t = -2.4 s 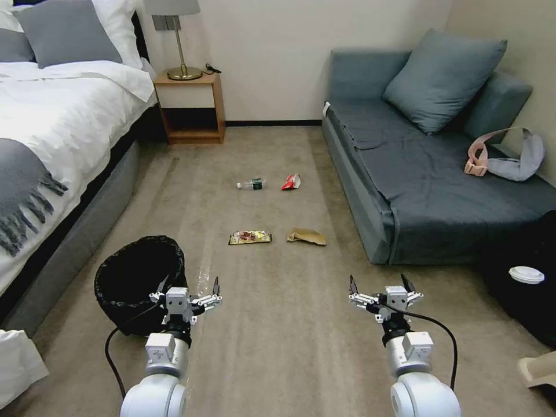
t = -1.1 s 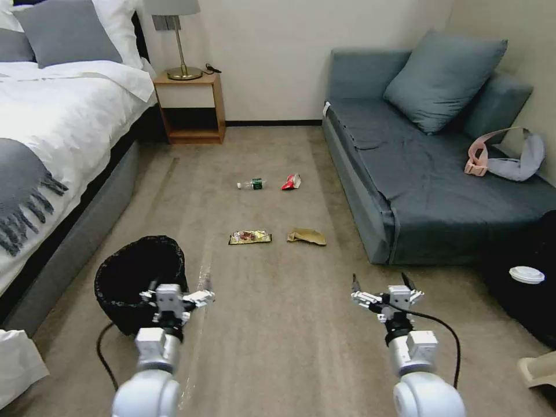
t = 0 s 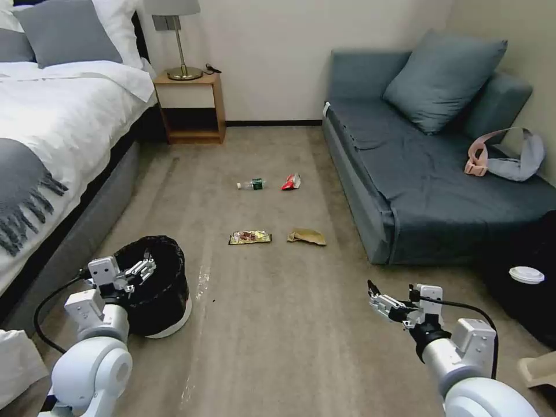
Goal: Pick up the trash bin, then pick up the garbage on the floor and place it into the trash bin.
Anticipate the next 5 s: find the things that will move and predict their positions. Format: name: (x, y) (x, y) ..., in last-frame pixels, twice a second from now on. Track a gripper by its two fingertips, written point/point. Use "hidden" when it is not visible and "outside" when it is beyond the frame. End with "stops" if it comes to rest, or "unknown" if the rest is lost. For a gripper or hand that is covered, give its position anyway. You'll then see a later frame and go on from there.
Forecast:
robot's left gripper: (105, 263)/(149, 252) (104, 262)/(148, 251) (83, 259)/(129, 247) (50, 249)/(98, 243) (59, 262)/(102, 256) (81, 271)/(120, 265) (92, 280)/(129, 273) (100, 281)/(124, 276) (105, 280)/(113, 278) (107, 279)/(111, 278) (101, 272)/(103, 271)
robot's right gripper: (412, 288)/(370, 284) (411, 286)/(370, 282) (410, 285)/(369, 281) (405, 287)/(365, 282) (402, 286)/(362, 281) (399, 286)/(360, 281) (392, 285)/(353, 281) (388, 282)/(350, 279) (380, 279)/(343, 277) stops

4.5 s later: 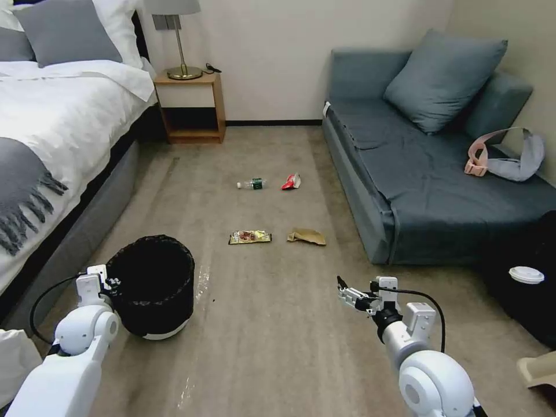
trash bin with black liner: (149, 286) (142, 289) (130, 287) (124, 281) (128, 279) (129, 279) stops
yellow snack wrapper: (250, 237) (250, 237) (250, 237) (250, 237) (250, 237) (250, 238) (248, 248) (248, 256) (247, 268) (245, 284) (243, 300)
crumpled brown paper: (307, 236) (307, 236) (307, 236) (307, 236) (307, 236) (307, 238) (308, 248) (308, 255) (311, 268) (312, 285) (313, 300)
robot's left gripper: (107, 279)/(111, 278) (102, 272)/(104, 271) (81, 270)/(84, 270) (80, 264)/(83, 264) (84, 264)/(86, 264) (86, 264)/(89, 263) stops

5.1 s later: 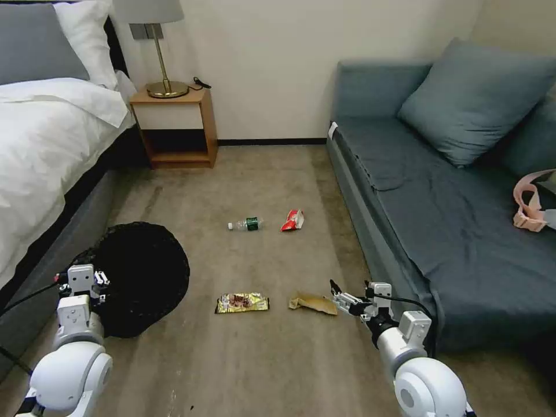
trash bin with black liner: (133, 279) (137, 279) (135, 279) (140, 280) (146, 280) (146, 277) (141, 275) (125, 272) (132, 272) stops
yellow snack wrapper: (242, 303) (240, 323) (237, 344) (237, 347) stops
crumpled brown paper: (313, 303) (315, 324) (317, 345) (318, 347) (318, 349) (318, 349) (318, 349) (318, 349) hidden hidden hidden
robot's left gripper: (91, 263)/(94, 263) (96, 264)/(98, 264) (94, 265)/(96, 264) (95, 266)/(97, 265) (103, 265)/(106, 264) (104, 262)/(107, 262) (100, 262)/(103, 262) (84, 258)/(87, 258) (90, 259)/(93, 259) (93, 258)/(95, 258) (94, 261)/(97, 261)
robot's right gripper: (367, 283)/(332, 283) (364, 285)/(330, 284) (360, 286)/(327, 285) (358, 287)/(324, 287) (354, 279)/(322, 284) (335, 264)/(307, 276) (302, 269)/(277, 287) (265, 289)/(243, 312) (236, 322)/(218, 352) (242, 330)/(225, 359) (251, 332)/(237, 361)

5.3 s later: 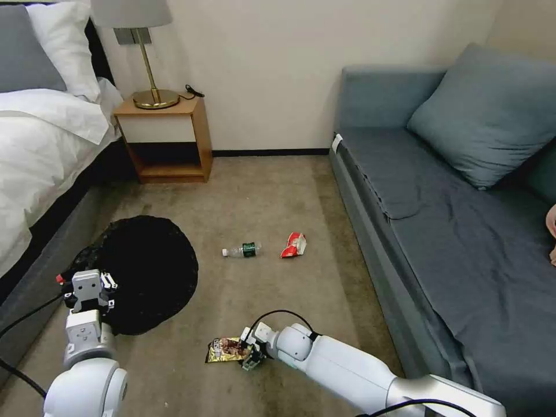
trash bin with black liner: (135, 274) (136, 274) (137, 275) (137, 276) (139, 278) (142, 278) (145, 277) stops
yellow snack wrapper: (237, 349) (237, 345) (237, 341) (237, 327) (242, 273) (226, 212) (163, 196) (137, 224) (145, 242) (149, 258) (154, 283)
robot's left gripper: (95, 263)/(97, 263) (95, 262)/(97, 262) (97, 264)/(100, 264) (97, 265)/(100, 264) (95, 268)/(98, 267) (102, 267)/(105, 267) (108, 269)/(111, 269) stops
robot's right gripper: (255, 333)/(241, 362) (256, 334)/(245, 360) (253, 341)/(247, 353) (252, 340)/(252, 341) (260, 296)/(260, 296) (245, 214)/(245, 214) (175, 214)/(174, 214) (151, 250)/(150, 250) (166, 266)/(166, 266) (179, 266)/(167, 279) (191, 260)/(168, 286)

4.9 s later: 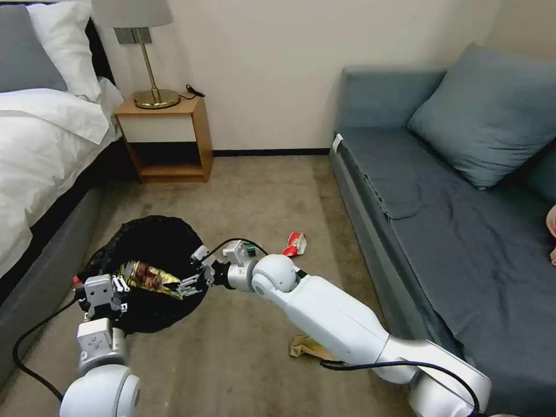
trash bin with black liner: (146, 274) (147, 274) (146, 275) (143, 277) (144, 280) (146, 283) stops
yellow snack wrapper: (152, 280) (158, 294) (158, 295) (154, 297) (156, 300) (158, 302) stops
robot's left gripper: (108, 265)/(111, 264) (108, 265)/(111, 264) (108, 267)/(110, 266) (103, 269)/(105, 268) (104, 271)/(107, 271) (108, 275)/(111, 274) stops
robot's right gripper: (189, 263)/(167, 286) (195, 239)/(171, 262) (233, 200)/(210, 219) (294, 237)/(274, 253) (321, 280)/(302, 298) (321, 315)/(303, 335) (322, 326)/(305, 348) (320, 338)/(302, 360) (315, 346)/(302, 363) (308, 352)/(305, 356) (307, 353)/(307, 353)

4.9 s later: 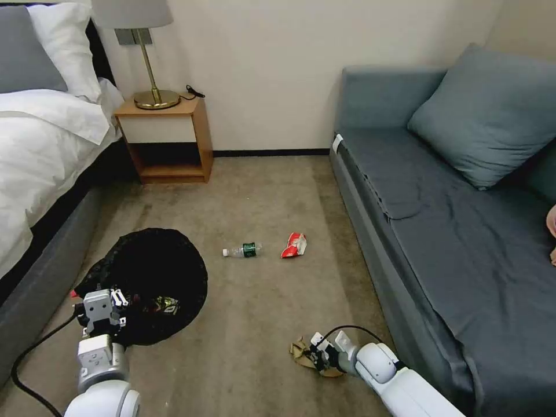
yellow snack wrapper: (157, 304) (160, 304) (162, 303) (165, 303) (160, 301) (157, 301) (159, 302) (157, 302) (154, 303) (149, 305) (145, 307)
crumpled brown paper: (316, 359) (292, 318) (267, 277) (242, 235) (182, 242) (173, 265) (177, 275) (171, 283) (165, 291) (161, 292) (157, 293)
robot's left gripper: (106, 278)/(109, 277) (108, 278)/(111, 278) (114, 279)/(116, 278) (118, 276)/(120, 275) (111, 274)/(113, 274) (112, 271)/(115, 271) (114, 273)/(116, 272) (113, 276)/(115, 275) (108, 274)/(111, 274) (105, 275)/(107, 275) (99, 277)/(101, 277)
robot's right gripper: (306, 353)/(306, 353) (306, 335)/(306, 335) (284, 260)/(284, 260) (229, 227)/(229, 227) (158, 237)/(158, 237) (163, 266)/(163, 266) (169, 264)/(163, 271) (168, 245)/(149, 268) (227, 200)/(203, 219) (279, 207)/(254, 217) (317, 239)/(293, 243)

